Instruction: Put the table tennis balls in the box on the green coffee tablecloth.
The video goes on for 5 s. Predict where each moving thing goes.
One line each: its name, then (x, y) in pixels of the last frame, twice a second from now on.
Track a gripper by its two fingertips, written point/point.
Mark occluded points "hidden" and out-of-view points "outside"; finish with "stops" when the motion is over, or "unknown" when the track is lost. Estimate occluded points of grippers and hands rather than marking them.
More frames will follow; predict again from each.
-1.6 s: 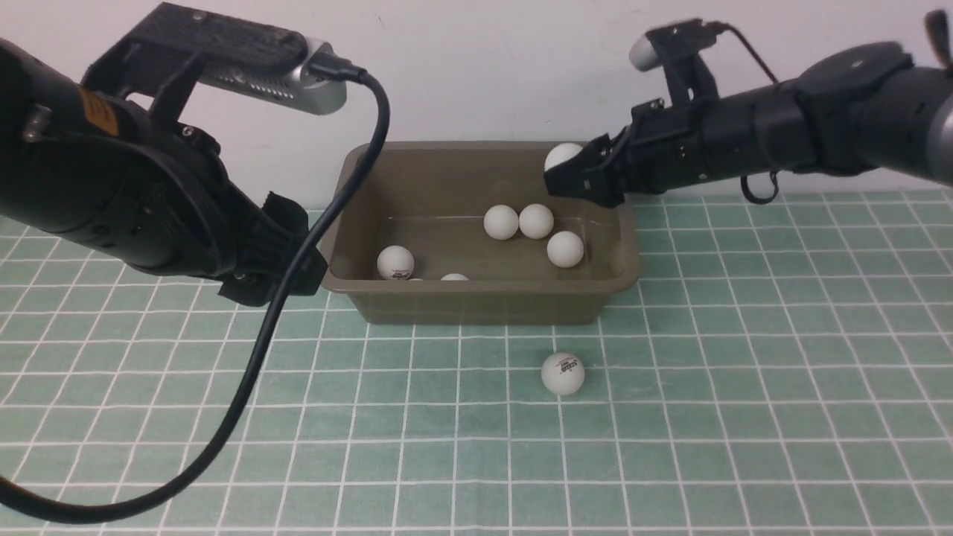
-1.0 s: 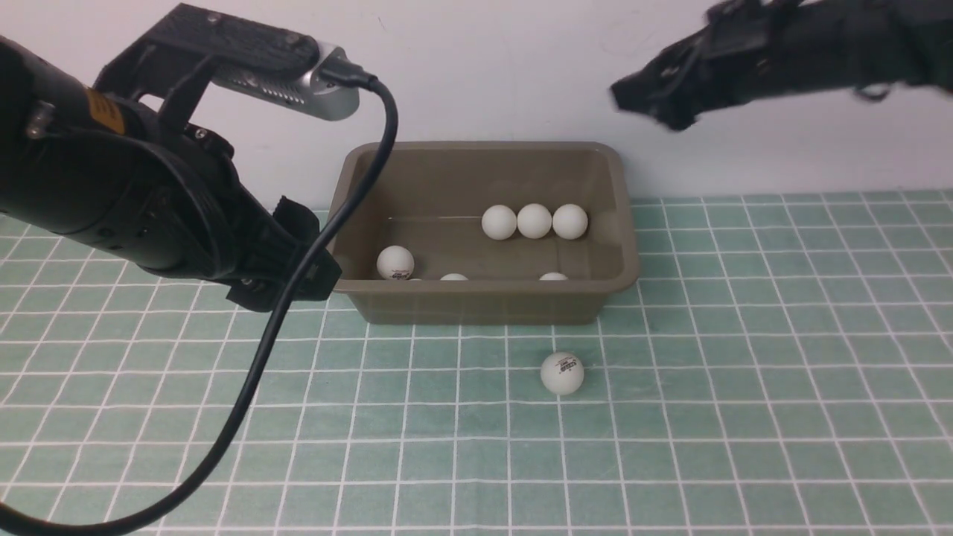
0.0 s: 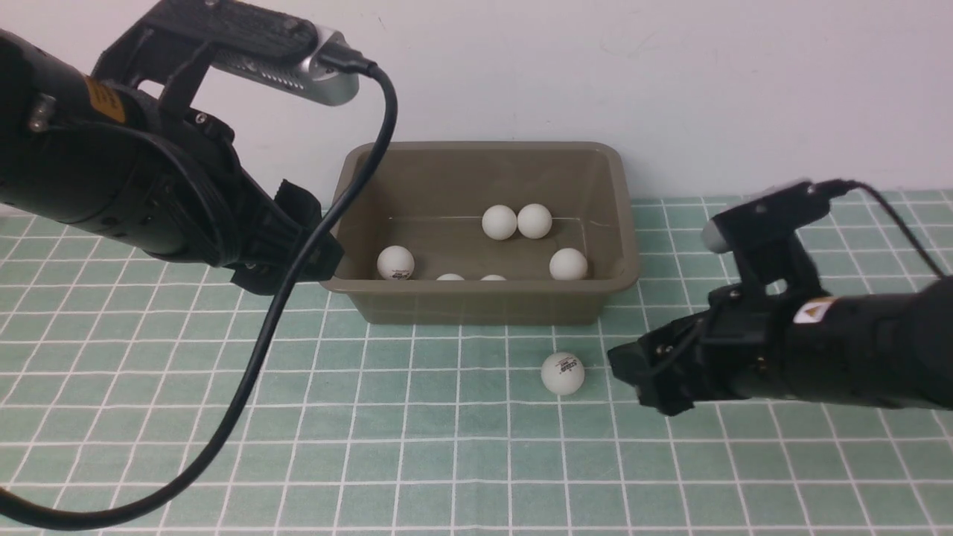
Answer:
white table tennis ball: (561, 374) hidden hidden hidden hidden (503, 218) (444, 249) (393, 214) stops
white table tennis ball: (493, 292) (506, 292) (514, 292) (513, 292) (513, 292) (513, 292) hidden hidden hidden hidden hidden
robot's left gripper: (261, 230)/(328, 261) (261, 230)/(328, 261) (262, 229)/(328, 262) (262, 229)/(327, 263) (262, 229)/(327, 263) (258, 243)/(323, 277) (257, 247)/(322, 282) (264, 220)/(330, 253) (266, 212)/(333, 245) stops
robot's right gripper: (623, 360)/(674, 336) (562, 350)/(609, 337) (531, 383)/(577, 366) (535, 362)/(566, 348) (551, 233)/(584, 217) (481, 229)/(506, 211) (491, 178)/(528, 149) outside (948, 206)/outside (941, 398)/outside outside

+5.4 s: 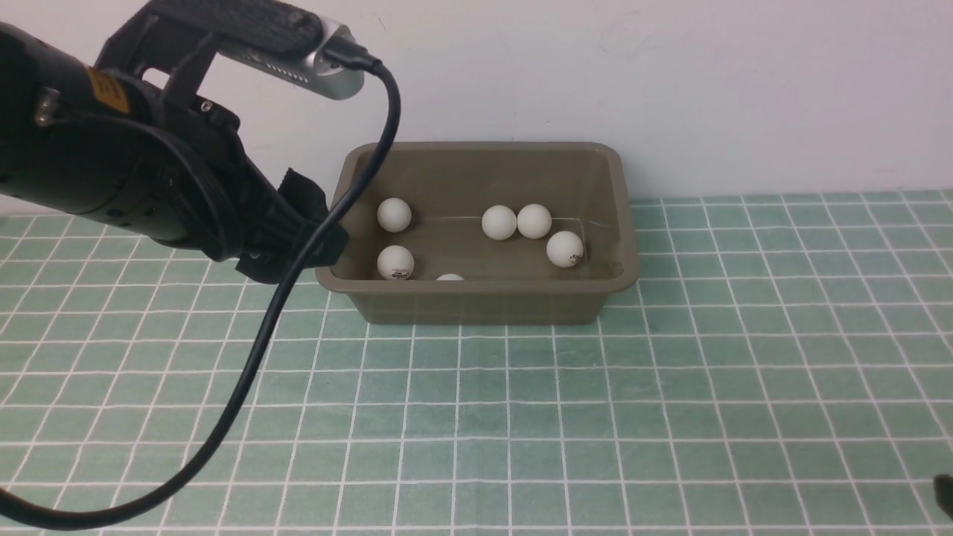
robot's left gripper: (267, 211)/(333, 245) (270, 200)/(336, 234) (271, 200)/(336, 234) (278, 203)/(343, 235) (294, 206)/(360, 237) (295, 206)/(360, 237) (297, 204)/(362, 235) (331, 210)/(396, 232) (218, 213)/(288, 244) outside outside/(30, 481)
robot's right gripper: outside (939, 501)/outside (939, 501)/outside outside outside outside outside stops

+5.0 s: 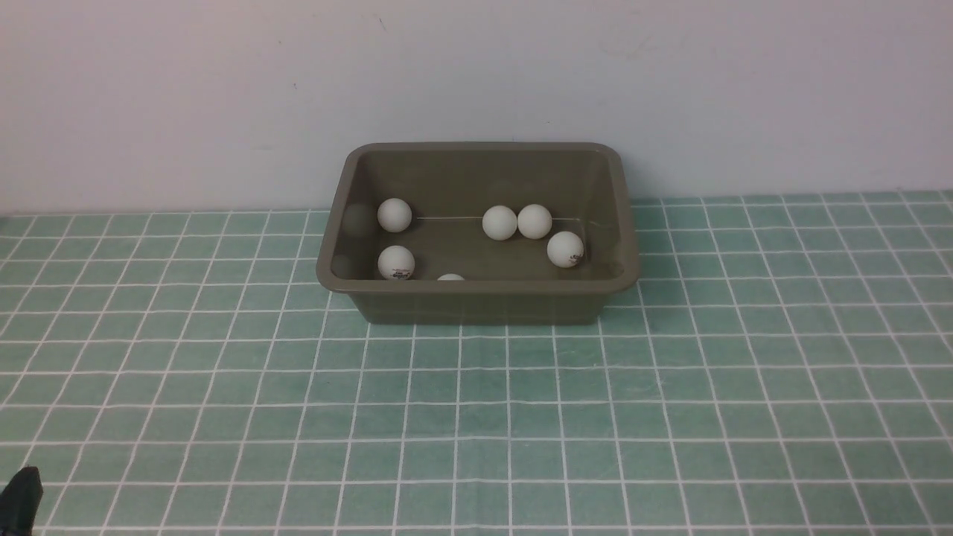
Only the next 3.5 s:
robot's left gripper: outside/(30, 481) outside/(14, 482) outside outside outside stops

